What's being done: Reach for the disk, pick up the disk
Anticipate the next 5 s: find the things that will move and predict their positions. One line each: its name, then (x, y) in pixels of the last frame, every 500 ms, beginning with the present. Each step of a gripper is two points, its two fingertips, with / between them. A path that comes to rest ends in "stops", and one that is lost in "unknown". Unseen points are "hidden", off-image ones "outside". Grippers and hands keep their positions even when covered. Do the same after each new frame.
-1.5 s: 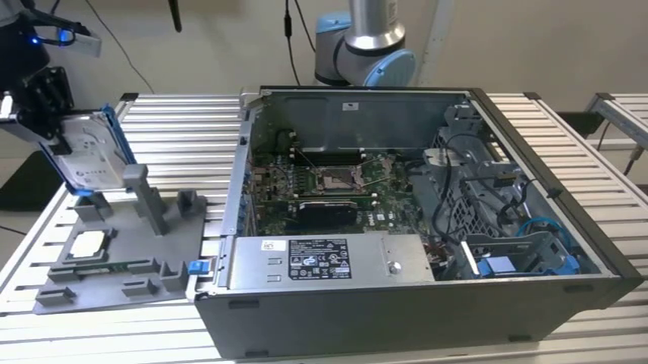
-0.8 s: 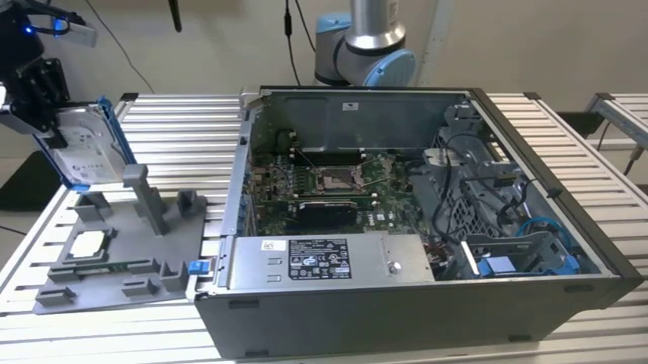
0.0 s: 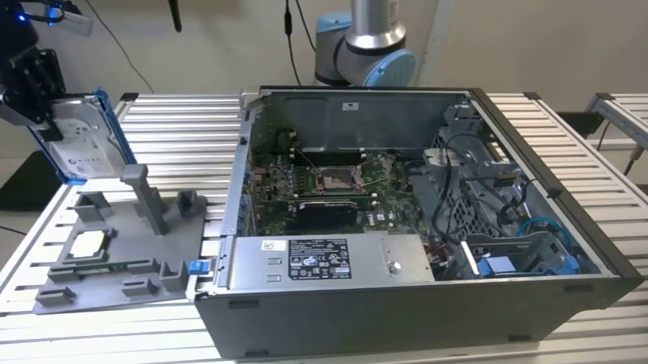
hard disk in blue caddy: (82, 139) (80, 134) (77, 129) (75, 125) (73, 120) (70, 116) (67, 111) (65, 107) (62, 102) (59, 96) (57, 90)
gripper: (63, 133)/(63, 133) (61, 129)/(61, 129) (58, 125)/(58, 125) (56, 120)/(56, 120) (52, 116)/(52, 116) (49, 111)/(49, 111) (46, 106)/(46, 106) (44, 102)/(44, 102) (41, 97)/(41, 97) (37, 90)/(37, 90) (33, 84)/(33, 84)

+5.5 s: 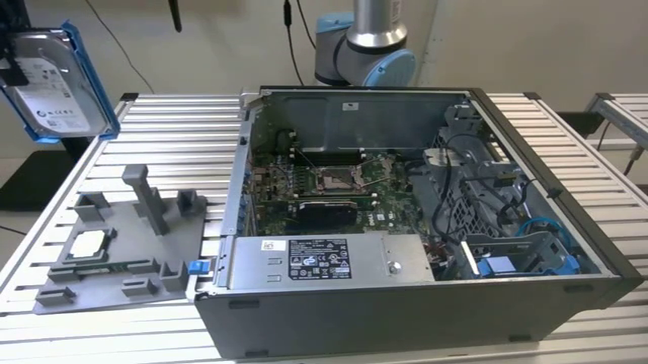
hard disk in blue caddy: (54, 84) (50, 77) (47, 71) (43, 64) (41, 59) (39, 55) (37, 54) (37, 54) (36, 50) (36, 47) (42, 47)
gripper: (29, 78)/(29, 78) (24, 71)/(24, 71) (20, 64)/(20, 64) (15, 57)/(15, 57) (12, 51)/(12, 51) (9, 47)/(9, 47) (8, 46)/(8, 46) (9, 46)/(9, 46) (7, 41)/(7, 41) (5, 38)/(5, 38) (11, 38)/(11, 38)

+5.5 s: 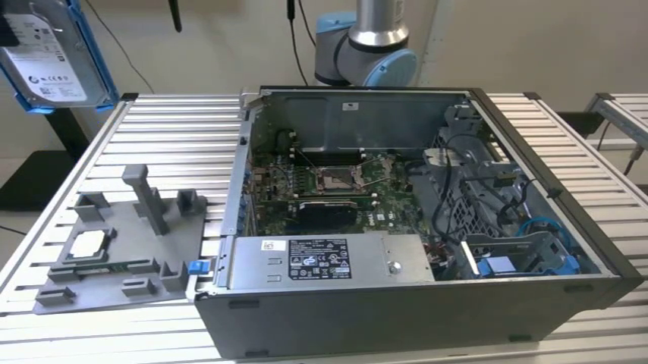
hard disk in blue caddy: (48, 47) (61, 47) (73, 47) (86, 48) (98, 48) (110, 48) (123, 48) (137, 49) (151, 49) (163, 49) (176, 49)
gripper: (22, 39)/(22, 39) (34, 39)/(34, 39) (48, 39)/(48, 39) (62, 39)/(62, 39) (76, 39)/(76, 39) (90, 40)/(90, 40) (103, 40)/(103, 40) (118, 40)/(118, 40) (133, 40)/(133, 40) (145, 40)/(145, 40) (159, 40)/(159, 40)

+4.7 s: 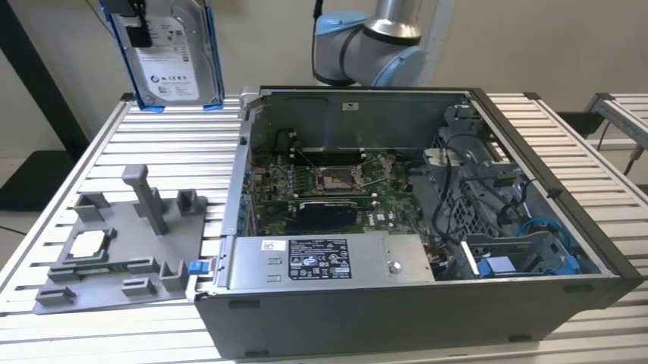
hard disk in blue caddy: (168, 49) (181, 49) (195, 50) (210, 50) (224, 50) (237, 50) (245, 50) (252, 50) (258, 50) (263, 50) (269, 50)
gripper: (151, 40)/(151, 40) (164, 40)/(164, 40) (179, 40)/(179, 40) (194, 40)/(194, 40) (207, 40)/(207, 40) (219, 41)/(219, 41) (228, 41)/(228, 41) (235, 41)/(235, 41) (240, 41)/(240, 41) (246, 41)/(246, 41) (251, 41)/(251, 41)

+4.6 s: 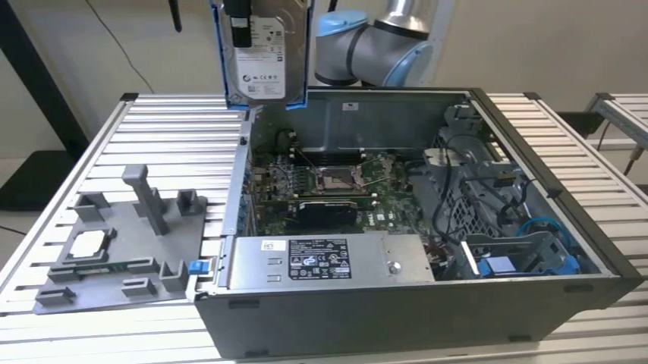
hard disk in blue caddy: (264, 50) (270, 50) (275, 50) (279, 50) (285, 50) (293, 50) (305, 50) (317, 50) (328, 50) (338, 51) (347, 51)
gripper: (247, 41)/(247, 41) (252, 41)/(252, 41) (258, 41)/(258, 41) (262, 41)/(262, 41) (266, 41)/(266, 41) (275, 41)/(275, 41) (288, 41)/(288, 41) (300, 41)/(300, 41) (311, 41)/(311, 41) (321, 41)/(321, 41) (330, 42)/(330, 42)

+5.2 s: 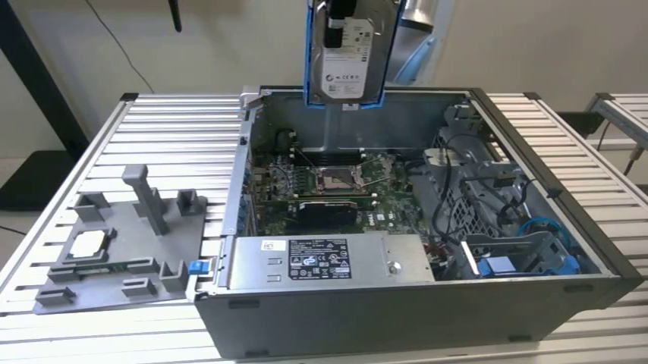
hard disk in blue caddy: (350, 51) (359, 51) (370, 51) (380, 51) (390, 51) (400, 51) (411, 51) (423, 51) (439, 51) (451, 52) (456, 52)
gripper: (334, 42)/(334, 42) (342, 42)/(342, 42) (352, 42)/(352, 42) (362, 42)/(362, 42) (373, 42)/(373, 42) (384, 42)/(384, 42) (397, 42)/(397, 42) (409, 43)/(409, 43) (424, 43)/(424, 43) (440, 43)/(440, 43) (450, 43)/(450, 43)

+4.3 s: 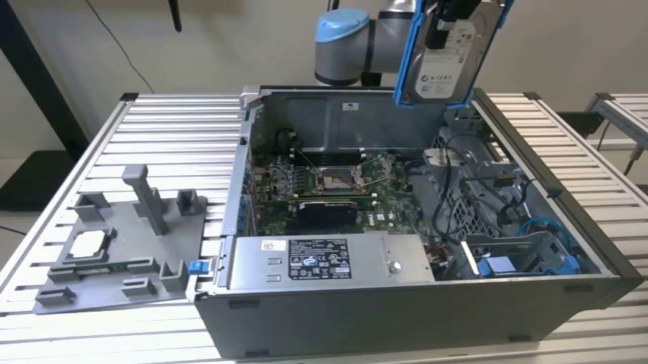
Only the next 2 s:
hard disk in blue caddy: (449, 52) (454, 52) (459, 52) (464, 52) (468, 52)
gripper: (434, 43)/(434, 43) (448, 43)/(448, 43) (451, 43)/(451, 43) stops

